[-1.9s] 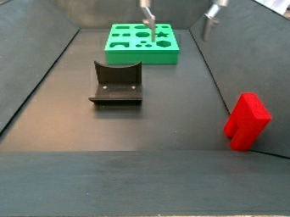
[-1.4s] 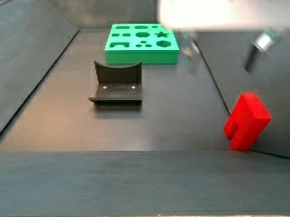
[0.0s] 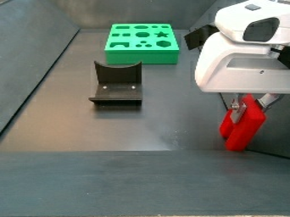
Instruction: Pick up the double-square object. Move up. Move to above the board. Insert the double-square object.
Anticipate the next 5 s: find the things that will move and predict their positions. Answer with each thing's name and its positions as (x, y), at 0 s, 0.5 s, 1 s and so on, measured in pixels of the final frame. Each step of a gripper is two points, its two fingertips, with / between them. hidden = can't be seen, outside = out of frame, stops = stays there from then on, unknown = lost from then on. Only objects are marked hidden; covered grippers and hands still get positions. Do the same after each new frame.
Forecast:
red double-square peg: (242, 122) (243, 121) (243, 120) (250, 105) (261, 82) (273, 51) (281, 27) hidden hidden hidden hidden
gripper: (233, 120)/(253, 120) (232, 118)/(252, 118) (232, 119)/(252, 118) (239, 101)/(260, 101) (251, 77)/(274, 77) (271, 39)/outside outside outside outside outside outside

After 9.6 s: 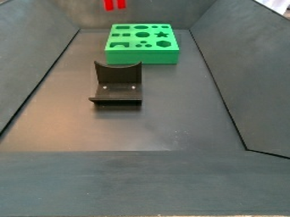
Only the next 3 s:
red double-square peg: (114, 1) (119, 6) (121, 8) (126, 14) (121, 19) (119, 24) (117, 27)
gripper: outside outside outside/(119, 4) (125, 7)/(124, 11) (121, 12)/(120, 16) (117, 13)/(116, 18) (118, 24)/(117, 29)

